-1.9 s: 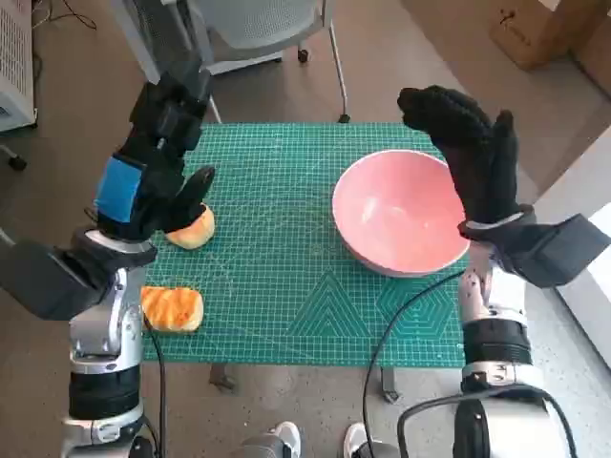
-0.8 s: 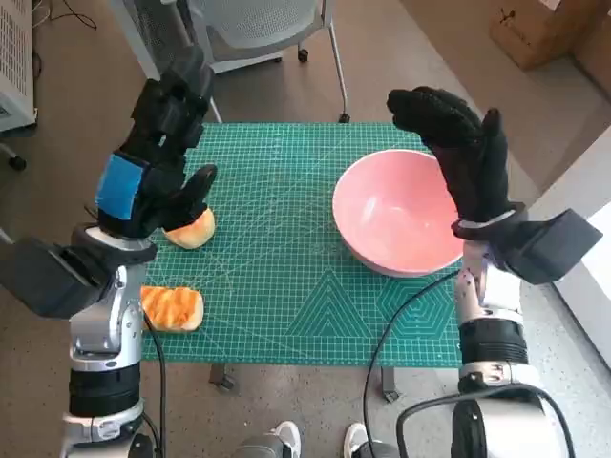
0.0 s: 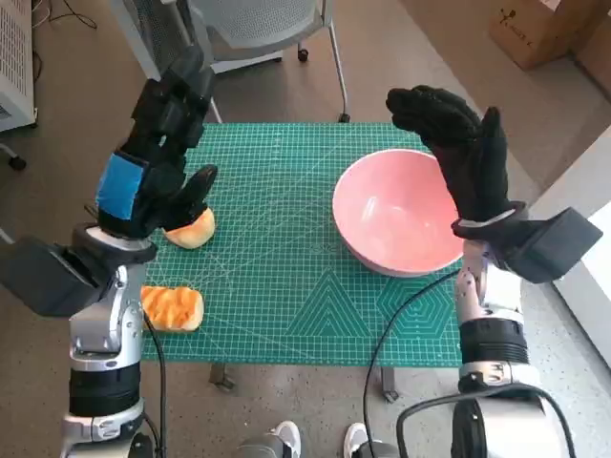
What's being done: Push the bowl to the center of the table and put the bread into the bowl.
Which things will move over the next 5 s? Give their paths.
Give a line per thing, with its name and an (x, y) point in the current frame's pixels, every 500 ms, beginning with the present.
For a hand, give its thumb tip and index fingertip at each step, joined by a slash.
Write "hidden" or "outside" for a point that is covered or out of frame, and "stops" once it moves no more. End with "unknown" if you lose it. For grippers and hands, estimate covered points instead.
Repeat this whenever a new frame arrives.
pink bowl: (404, 213) (404, 213) (404, 213) (404, 213) (404, 213) (393, 216) (368, 223) (340, 227) (323, 232) stops
left robot hand: (214, 168)/(211, 70) (209, 169)/(208, 70) (206, 171)/(203, 72) (202, 173)/(198, 75) (198, 176)/(193, 80) (194, 180)/(188, 83) (188, 188)/(180, 89) (171, 198)/(158, 103) (163, 200)/(145, 105) (160, 201)/(142, 107) (156, 202)/(139, 106)
right robot hand: (494, 110)/(391, 95) (534, 106)/(431, 92) (559, 107)/(477, 101) (573, 112)/(509, 114) (538, 133)/(481, 142) (502, 143)/(448, 154) (467, 142)/(414, 156) (432, 136)/(383, 153) (410, 133)/(363, 151) (438, 105)/(382, 119) (482, 81)/(407, 78)

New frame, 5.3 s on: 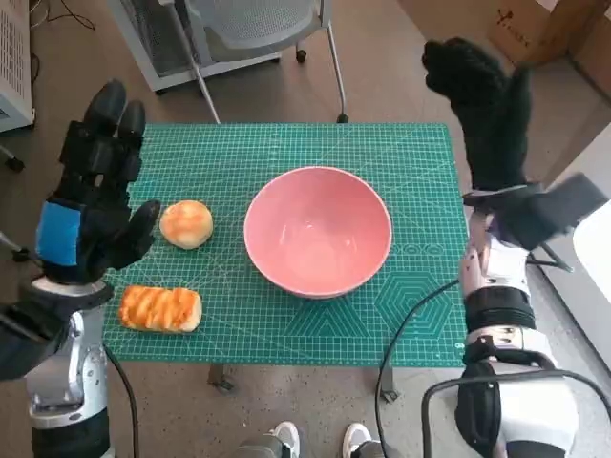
long striped bread: (162, 308) (162, 308) (162, 308) (162, 308) (162, 308) (162, 308) (162, 308) (163, 309) (165, 316) (165, 323) (158, 315)
left robot hand: (155, 203)/(136, 103) (153, 271)/(139, 150) (155, 330)/(149, 194) (166, 349)/(179, 227) (164, 350)/(181, 244) (161, 347)/(176, 251) (160, 344)/(175, 256) (160, 343)/(178, 268) (158, 339)/(182, 290) (153, 330)/(181, 299) (146, 314)/(176, 290)
right robot hand: (523, 69)/(429, 47) (524, 75)/(424, 51) (522, 79)/(418, 56) (509, 80)/(406, 60) (508, 78)/(404, 60) (511, 77)/(407, 58) (516, 75)/(410, 56) (518, 75)/(412, 55) stops

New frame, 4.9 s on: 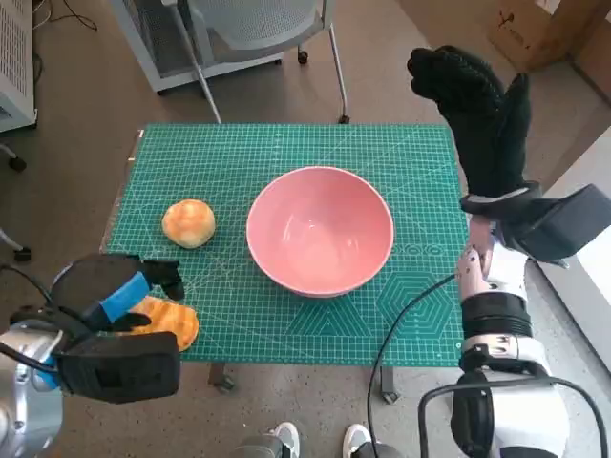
long striped bread: (160, 321) (147, 301) (136, 305) (136, 307) (136, 307) (136, 307) (136, 307) (136, 307) (136, 307) (133, 306) (125, 303)
left robot hand: (148, 321)/(179, 295) (138, 289)/(167, 270) (139, 273)/(168, 253) (142, 276)/(174, 252) (136, 308)/(168, 253) (131, 339)/(162, 254) (132, 356)/(160, 259) (135, 351)/(165, 264) (139, 343)/(170, 258) (147, 331)/(177, 268) (153, 322)/(177, 291)
right robot hand: (522, 76)/(415, 54) (522, 79)/(415, 59) (527, 85)/(422, 63) (532, 89)/(428, 64) (531, 90)/(427, 66) (529, 91)/(427, 67) (527, 92)/(426, 68) (527, 91)/(426, 70) (529, 91)/(428, 70) stops

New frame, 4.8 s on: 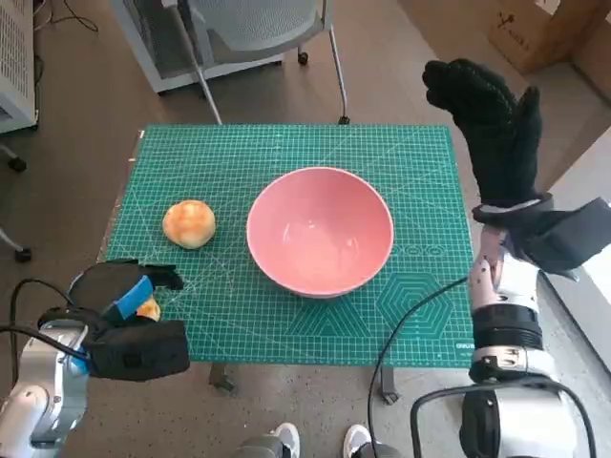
long striped bread: (129, 303) (120, 303) hidden hidden (113, 311) (131, 306) (155, 297) (166, 294) stops
left robot hand: (153, 323)/(180, 284) (154, 321)/(173, 302) (157, 317)/(174, 302) (157, 304)/(176, 288) (157, 292)/(178, 275) (154, 272)/(178, 256) (146, 295)/(182, 246) (143, 311)/(185, 227) (141, 325)/(181, 230) (149, 333)/(185, 243) (156, 330)/(188, 246)

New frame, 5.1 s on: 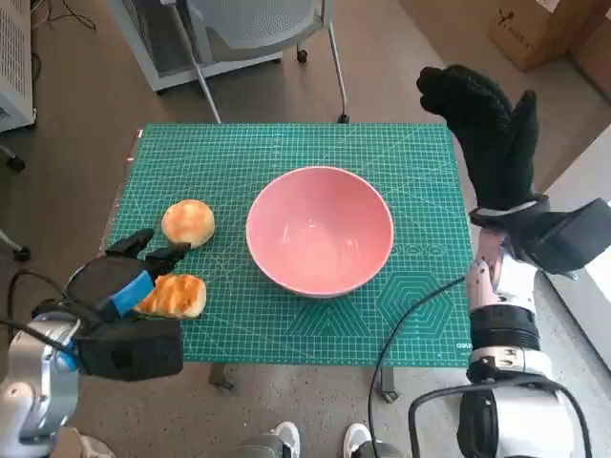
long striped bread: (167, 294) (168, 292) (171, 284) (174, 274) (182, 246) (189, 218) (222, 175) (285, 169) (317, 194) (305, 202) (305, 223)
left robot hand: (158, 329)/(188, 246) (166, 319)/(190, 245) (171, 305)/(191, 245) (170, 292)/(198, 252) (176, 269)/(207, 221) (182, 245)/(216, 191) (208, 198)/(250, 144) (266, 186)/(317, 143) (297, 207)/(347, 177) (287, 213)/(332, 187) (274, 216)/(330, 170)
right robot hand: (530, 94)/(424, 73) (532, 94)/(427, 73) (536, 93)/(429, 70) (535, 94)/(428, 72) (532, 94)/(427, 74) (529, 95)/(425, 76) (531, 93)/(425, 74) (535, 91)/(427, 71) (542, 98)/(434, 75) stops

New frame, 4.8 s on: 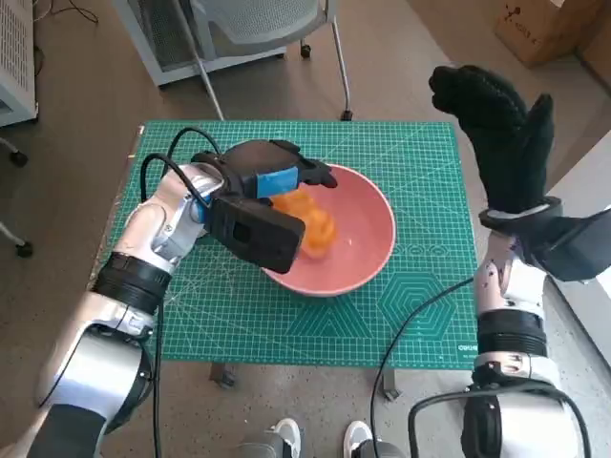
left robot hand: (279, 219)/(334, 184) (267, 211)/(323, 150) (231, 205)/(282, 117) (170, 217)/(208, 115) (143, 243)/(167, 145) (152, 253)/(169, 163) (171, 246)/(189, 162) (187, 240)/(207, 162) (196, 239)/(214, 174) (198, 239)/(212, 190) (196, 235)/(209, 202)
right robot hand: (546, 97)/(437, 73) (537, 96)/(430, 73) (529, 92)/(424, 72) (527, 89)/(421, 70) (529, 89)/(420, 72) (528, 88)/(418, 72) (530, 87)/(420, 69) (533, 85)/(423, 67) (536, 87)/(426, 68) stops

